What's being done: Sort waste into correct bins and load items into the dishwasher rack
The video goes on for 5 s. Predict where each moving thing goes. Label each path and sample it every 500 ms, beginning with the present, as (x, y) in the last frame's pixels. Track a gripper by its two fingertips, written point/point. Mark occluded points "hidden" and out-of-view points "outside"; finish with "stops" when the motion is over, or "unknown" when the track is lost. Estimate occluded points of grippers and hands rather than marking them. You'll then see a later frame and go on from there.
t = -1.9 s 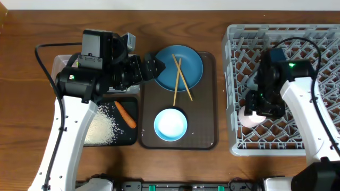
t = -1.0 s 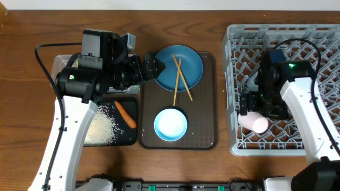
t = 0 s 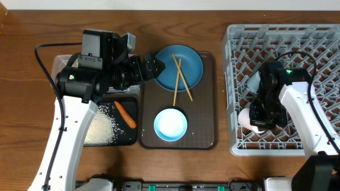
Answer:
light blue bowl: (171, 125) (171, 125) (171, 125) (171, 125) (171, 125) (171, 125) (171, 125) (170, 125) (170, 124) (166, 122) (203, 76)
left gripper: (150, 54)/(164, 67) (150, 54)/(164, 67) (150, 54)/(164, 67) (150, 54)/(164, 67) (147, 52)/(160, 66) (125, 45)/(135, 63) (83, 44)/(98, 62) (79, 45)/(96, 63) stops
right gripper: (253, 120)/(264, 123) (250, 110)/(260, 113) (226, 111)/(238, 111) (203, 113)/(215, 109) (181, 115)/(194, 109) (167, 124)/(179, 117) (154, 135)/(166, 126) (152, 136)/(164, 128) (154, 135)/(162, 129) (153, 132)/(158, 128) (201, 84)/(205, 83)

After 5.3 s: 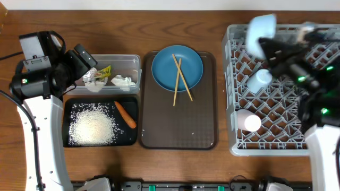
light blue bowl: (261, 36) (269, 29) (262, 33) (267, 37) (275, 44) (274, 55) stops
right gripper: (260, 40)/(262, 44) (271, 27)/(273, 30) (266, 28)/(267, 31) (270, 34)/(271, 37) (280, 45)/(282, 47) (288, 52)/(291, 60) (284, 54)/(287, 55) (279, 56)/(284, 49) (277, 57)/(282, 47) stops

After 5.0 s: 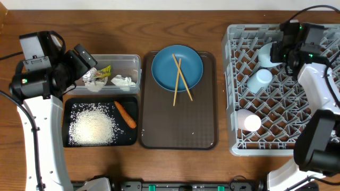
wooden chopstick: (182, 77) (182, 77) (182, 77) (182, 77) (182, 77) (182, 77) (180, 76) (176, 74) (188, 69) (223, 57) (233, 56)
right gripper: (274, 57)/(279, 47) (278, 58)/(283, 47) (255, 64)/(262, 55) (215, 74)/(225, 68) (186, 84)/(199, 80) (180, 90)/(192, 85) (179, 91)/(189, 87) (181, 90)/(187, 87) (195, 87)/(199, 85) (226, 78)/(229, 77) (235, 77)/(238, 77)

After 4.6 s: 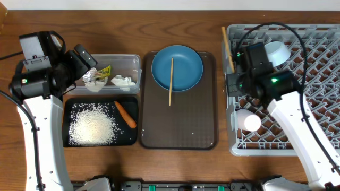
wooden chopstick: (229, 55) (234, 56) (236, 60) (234, 64) hidden hidden hidden hidden hidden hidden hidden
right gripper: (232, 76)/(235, 76) (235, 77)/(239, 77) (236, 80)/(240, 79) (234, 82)/(241, 81) (227, 73)/(238, 72) (186, 82)/(197, 81) (167, 93)/(179, 93) (166, 95)/(177, 95) (165, 97)/(176, 97) (166, 98)/(177, 98) (168, 98)/(180, 98)

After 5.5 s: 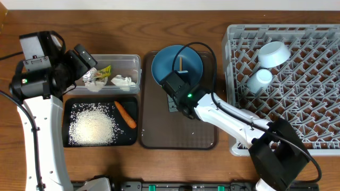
wooden chopstick: (181, 81) (181, 81) (180, 81) (178, 81) (186, 76) (219, 59) (248, 56) (243, 62) hidden hidden hidden
right gripper: (171, 99)/(183, 98) (172, 100)/(184, 98) (175, 99)/(184, 98) (180, 98)/(183, 98) (188, 94)/(191, 94) (220, 81)/(224, 81) (249, 75)/(252, 74) (243, 75)/(248, 74) (240, 75)/(250, 74) (216, 77)/(228, 73) (177, 85)/(189, 77)

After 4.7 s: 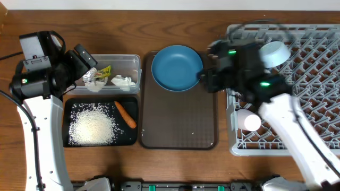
dark blue plate: (177, 68) (177, 68) (178, 68) (180, 69) (184, 71) (186, 66) (249, 65) (317, 101) (317, 97) (320, 84) (323, 71)
right gripper: (201, 77)/(214, 72) (161, 90)/(172, 81) (163, 90)/(171, 82) (165, 89)/(170, 83) (166, 88)/(170, 84) (169, 86)/(173, 83) (234, 87)/(238, 84) (294, 102)/(298, 100) (299, 83)/(303, 81) (310, 69)/(314, 66) (321, 54)/(324, 52)

